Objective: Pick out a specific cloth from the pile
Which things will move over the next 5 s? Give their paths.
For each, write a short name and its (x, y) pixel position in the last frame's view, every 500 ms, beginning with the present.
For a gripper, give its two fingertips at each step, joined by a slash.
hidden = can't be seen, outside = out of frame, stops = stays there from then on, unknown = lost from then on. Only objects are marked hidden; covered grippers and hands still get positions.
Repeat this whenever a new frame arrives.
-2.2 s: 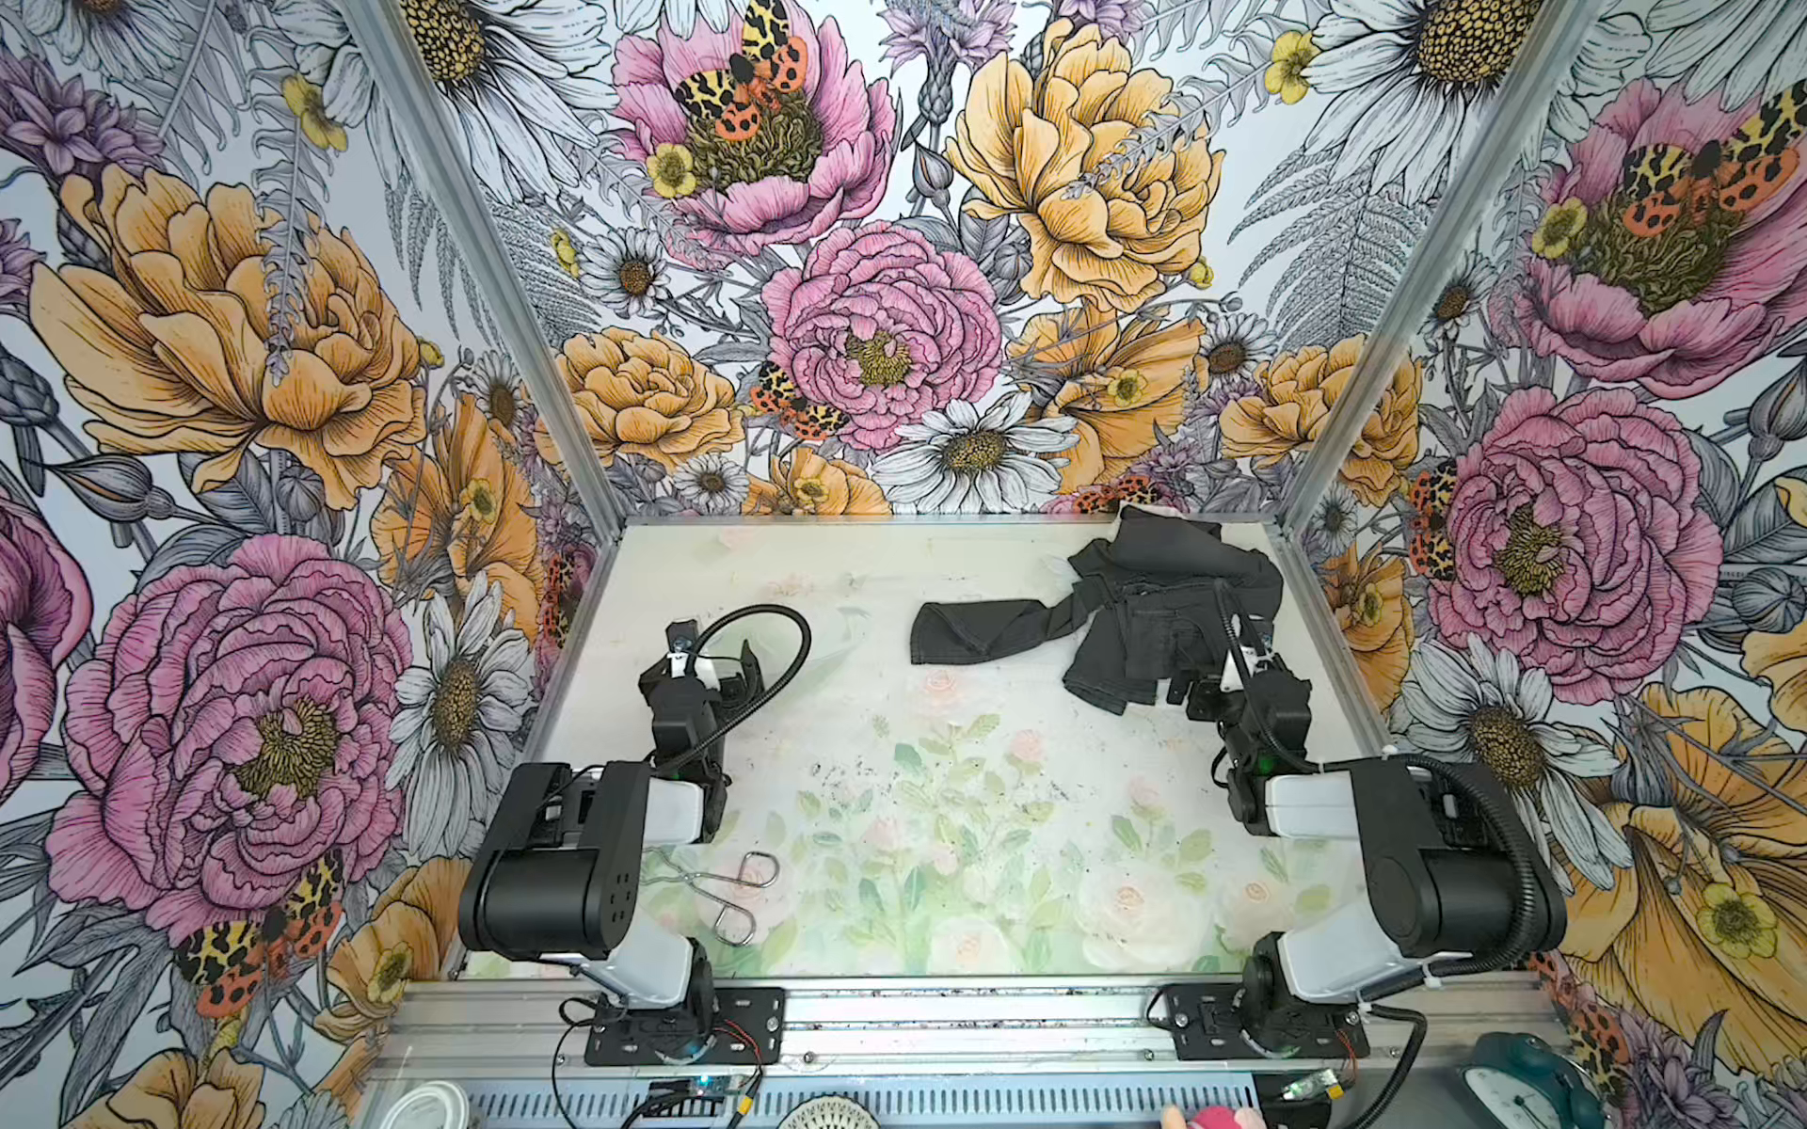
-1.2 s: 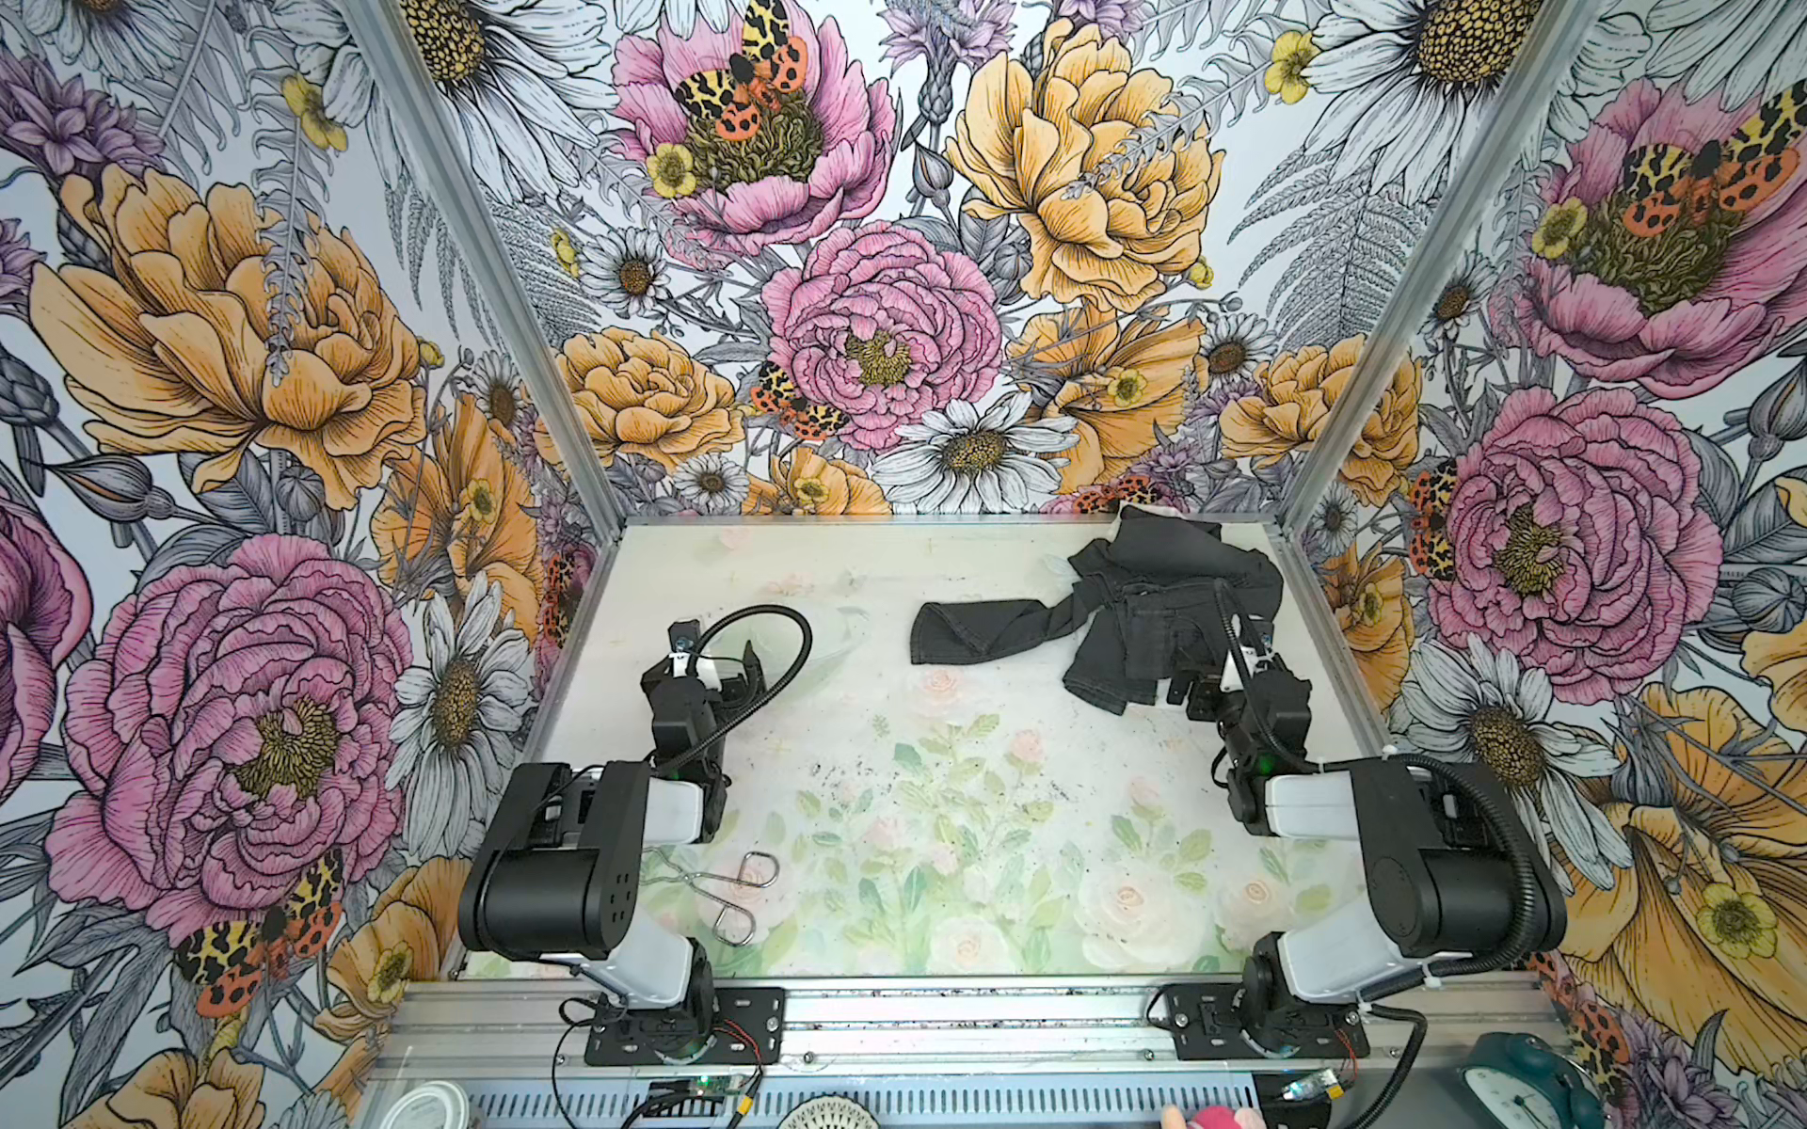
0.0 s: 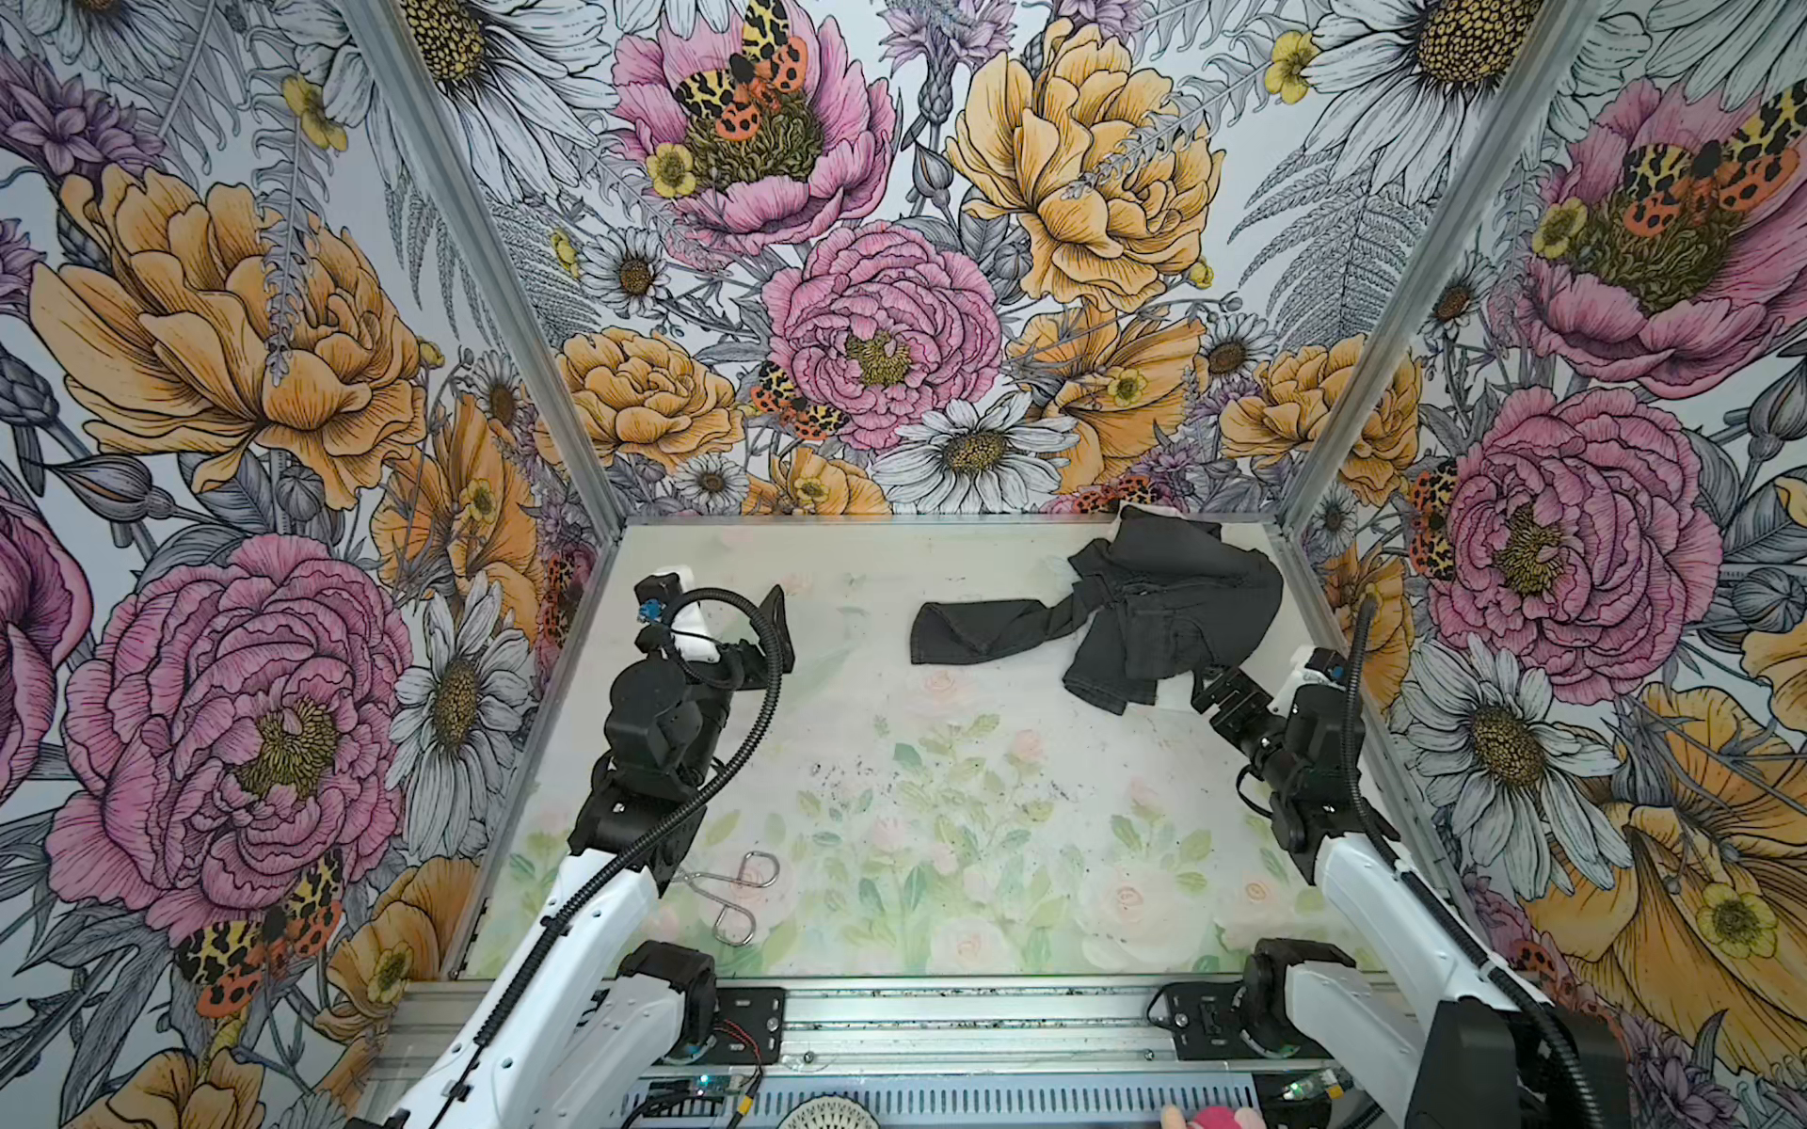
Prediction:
white cloth: (1180, 632) (1180, 632) (1180, 632) (1180, 632) (1180, 632) (1181, 631) (1183, 629) (1191, 622) (1199, 613) (1213, 588) (1231, 561)
robot's left gripper: (699, 599)/(780, 592) (771, 632)/(843, 650) (771, 646)/(843, 670) stops
robot's right gripper: (1198, 664)/(1243, 702) (1191, 699)/(1218, 733) (1200, 700)/(1224, 728) (1209, 695)/(1233, 722) (1210, 699)/(1226, 716) (1216, 699)/(1217, 701) (1219, 663)/(1220, 664) (1235, 622)/(1236, 623) (1257, 568)/(1258, 568) (1279, 516)/(1280, 517) (1318, 437)/(1319, 437)

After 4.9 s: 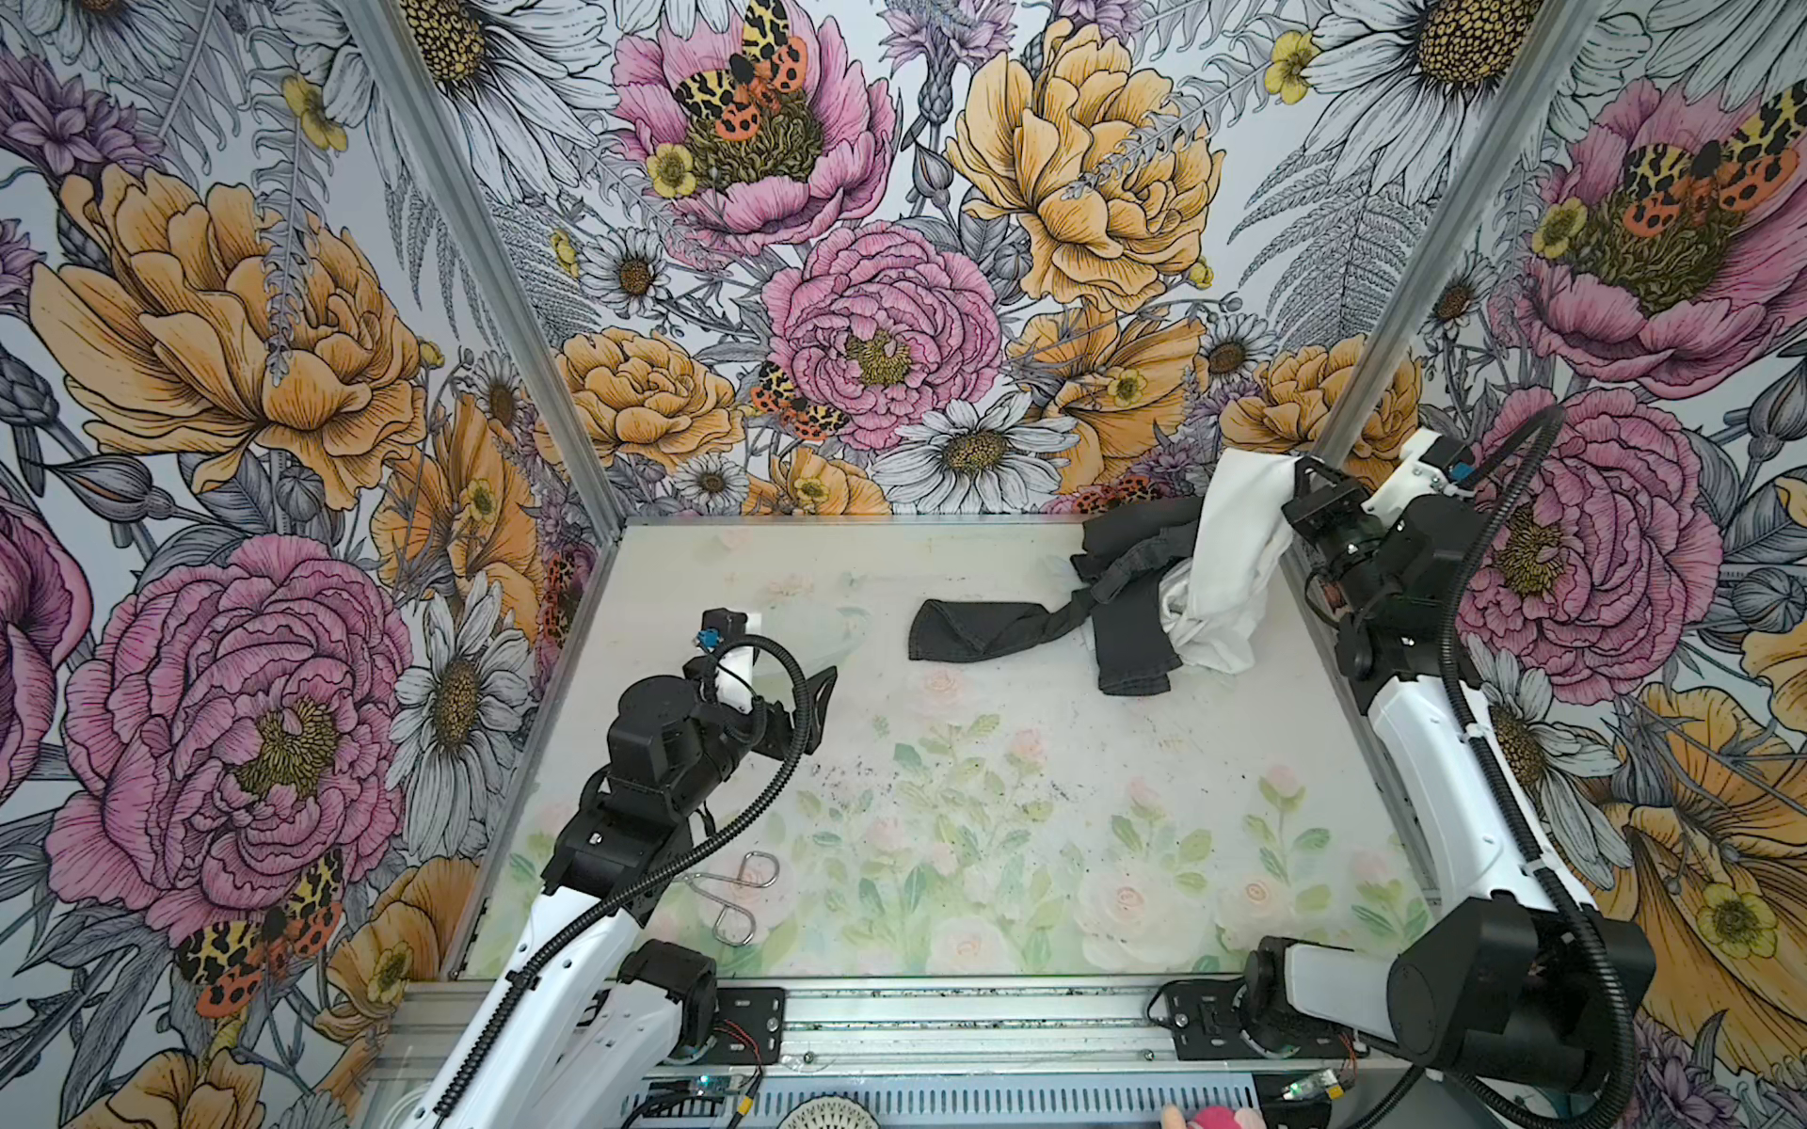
white cloth: (1225, 567) (1252, 543) (1299, 508) (1196, 534) (1145, 597) (1138, 667) (1144, 689) stops
robot's right gripper: (1306, 460)/(1307, 461) (1365, 368)/(1366, 369) (1369, 273)/(1370, 274) (1160, 291)/(1161, 291) (980, 414)/(981, 414) (899, 562)/(901, 562) (855, 674)/(856, 673) (845, 672)/(888, 654) (956, 595)/(1018, 571) (1080, 638)/(1149, 625) (1052, 694)/(1116, 662)

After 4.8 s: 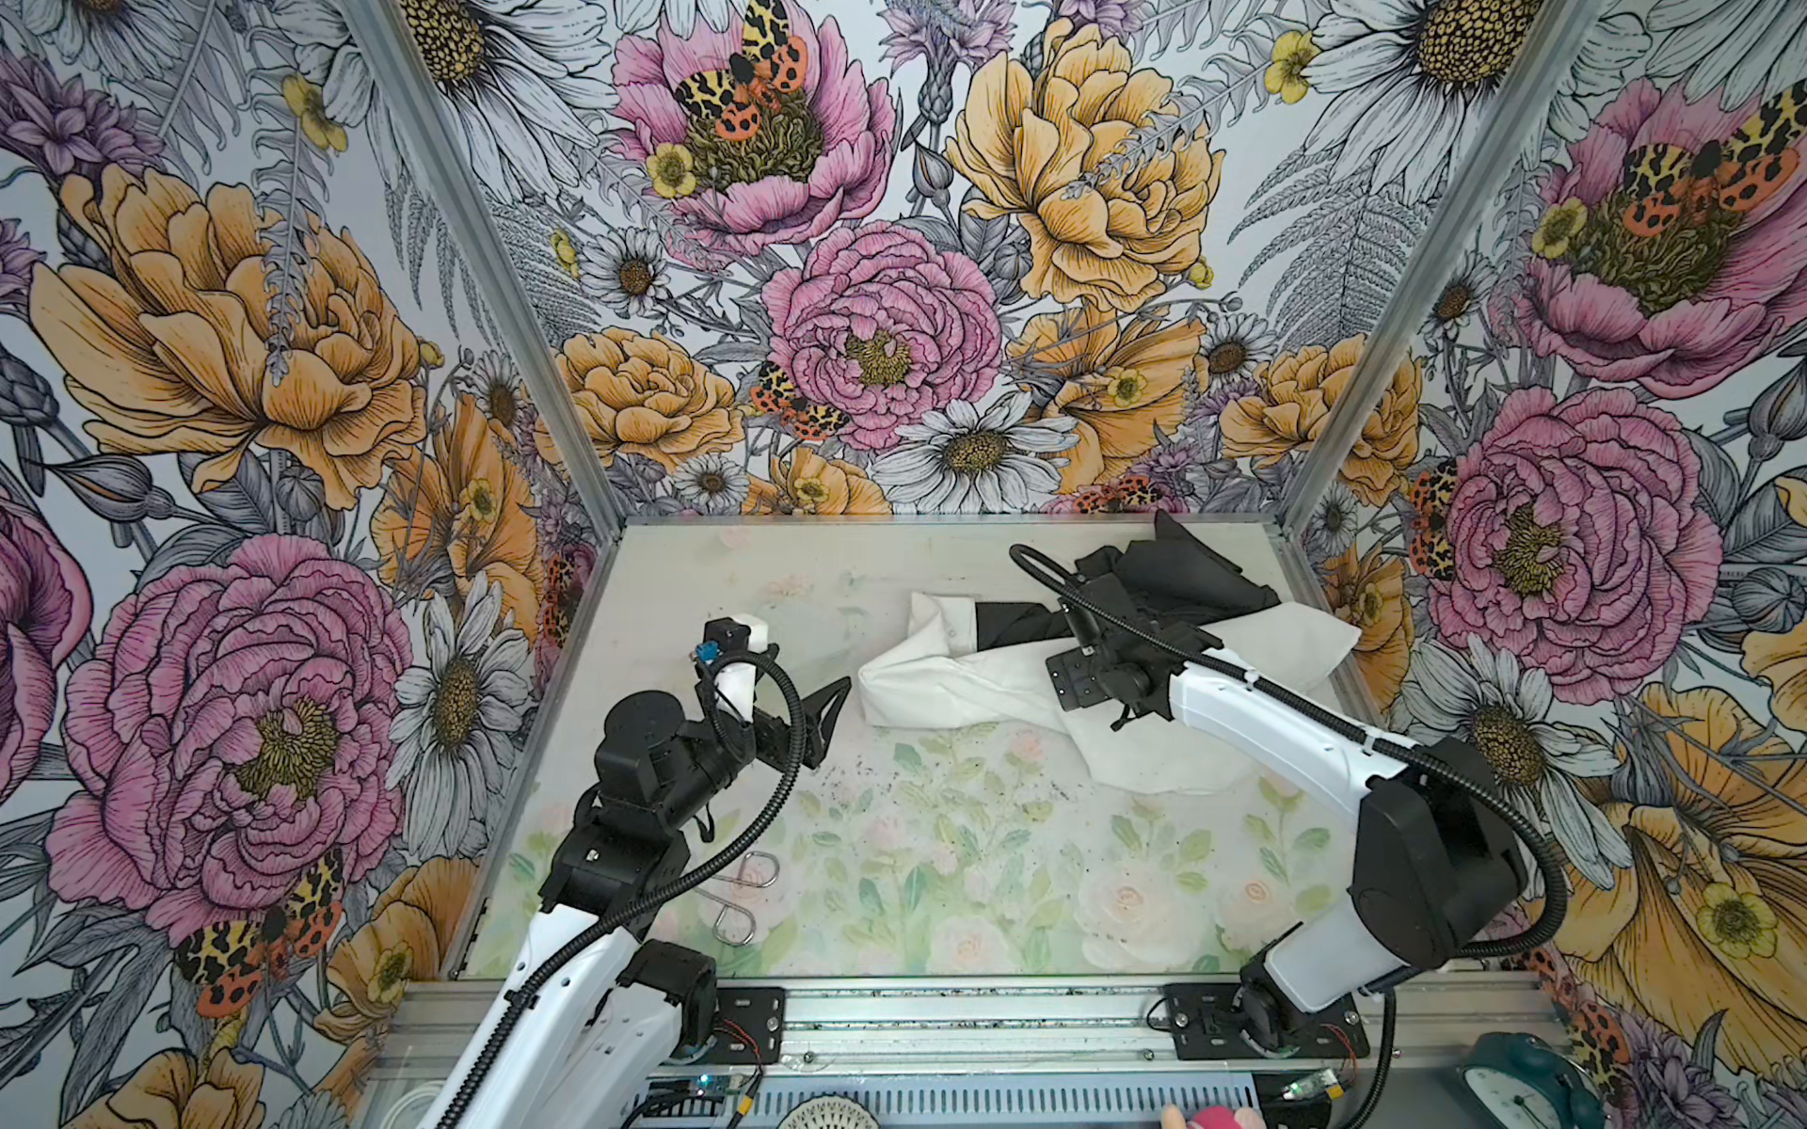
white cloth: (1129, 692) (1132, 692) (1138, 689) (1145, 640) (1167, 540) (1157, 473) (1040, 512) (960, 626) (916, 707) stops
robot's left gripper: (778, 649)/(847, 682) (778, 649)/(847, 682) (777, 649)/(847, 682) (776, 649)/(845, 682) (776, 649)/(846, 683) (775, 648)/(845, 683) (775, 648)/(845, 683) (756, 647)/(831, 679) (763, 638)/(839, 669) (918, 607)/(978, 658) (995, 616)/(1034, 672)
robot's right gripper: (1068, 675)/(1136, 650) (1052, 707)/(1095, 680) (1092, 670)/(1093, 670) (1178, 555)/(1180, 554) (1294, 379)/(1296, 379) (1259, 282)/(1262, 282) (1049, 302)/(1051, 302) (807, 545)/(829, 533) (868, 548)/(932, 513) (1069, 552)/(1146, 538) (1152, 603)/(1233, 603)

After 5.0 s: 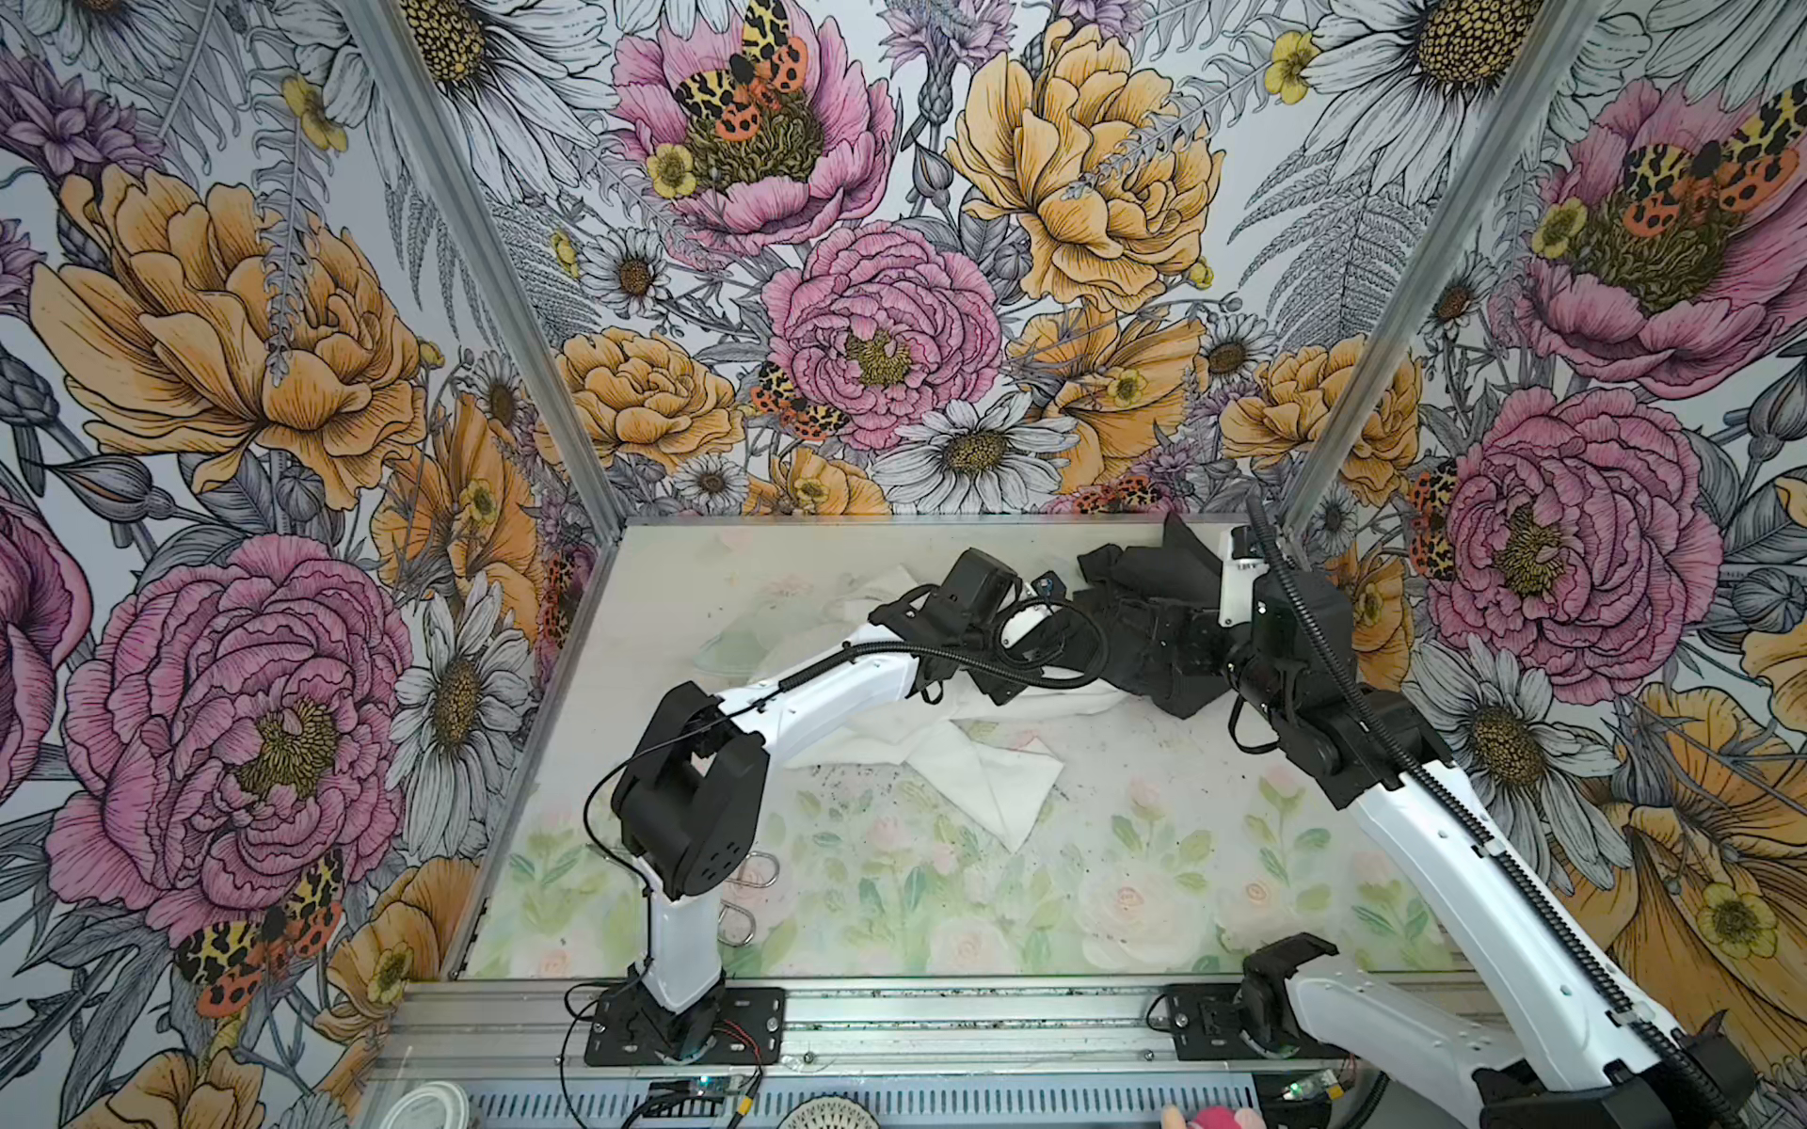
white cloth: (915, 708) (915, 708) (915, 708) (915, 708) (932, 703) (943, 672) (816, 624) (724, 633) (728, 680) stops
robot's left gripper: (995, 616)/(1034, 672) (1000, 636)/(1025, 694) (1017, 670)/(1035, 721) (1020, 695)/(1022, 697) (1049, 587)/(1051, 590) (974, 490)/(976, 492) (729, 387)/(732, 388) (575, 310)/(579, 312) (744, 516)/(747, 517) (743, 633)/(752, 631) (718, 601)/(782, 589)
robot's right gripper: (1152, 603)/(1233, 603) (1199, 620)/(1283, 629) (1231, 627)/(1314, 645) (1236, 627)/(1317, 647) (1243, 626)/(1325, 648) (1245, 626)/(1327, 648) (1229, 621)/(1306, 643) (1215, 614)/(1287, 636) (1210, 610)/(1281, 631) (1202, 618)/(1272, 639) (1196, 623)/(1266, 642)

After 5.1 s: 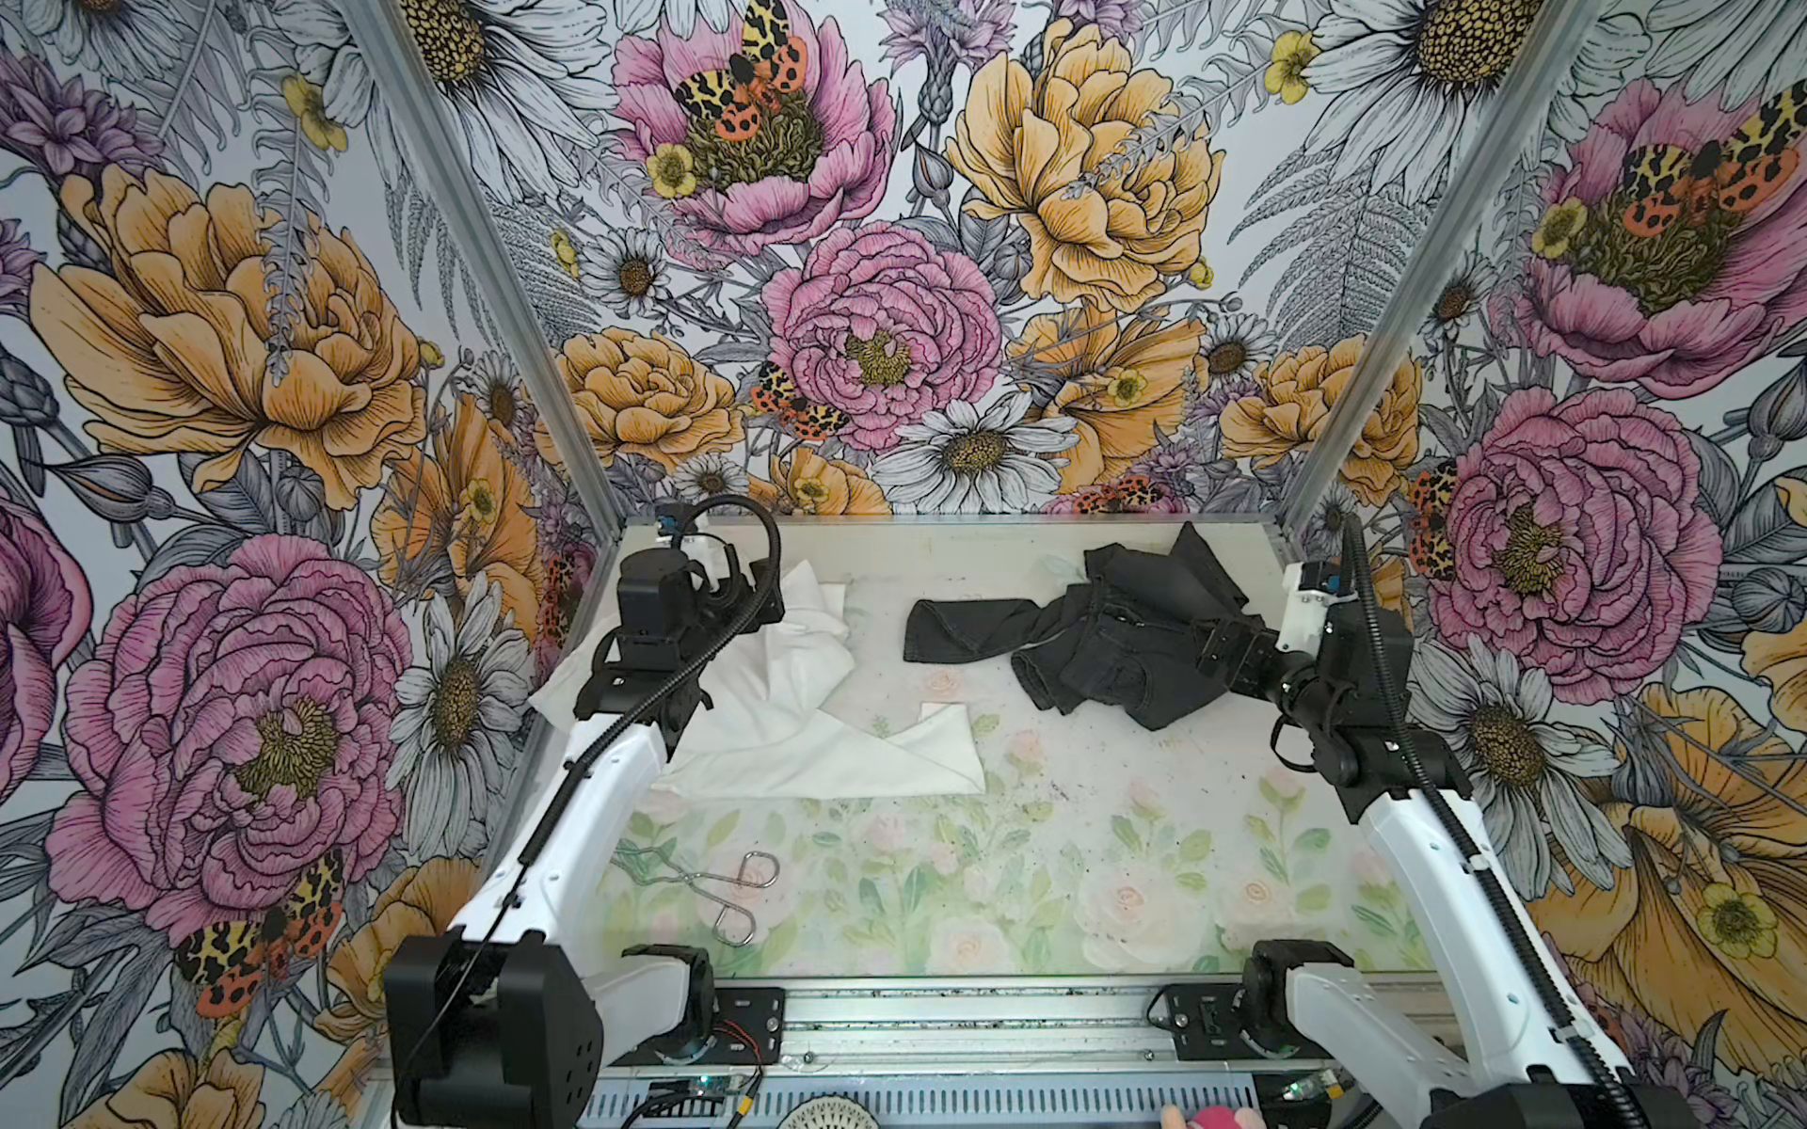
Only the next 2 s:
robot's left gripper: (700, 573)/(774, 563) (653, 665)/(730, 647) (658, 675)/(731, 659) (671, 648)/(744, 637) (676, 655)/(747, 645)
robot's right gripper: (1196, 623)/(1266, 642) (1189, 642)/(1259, 657) (1186, 670)/(1257, 681) (1176, 659)/(1247, 666) (1179, 654)/(1250, 662)

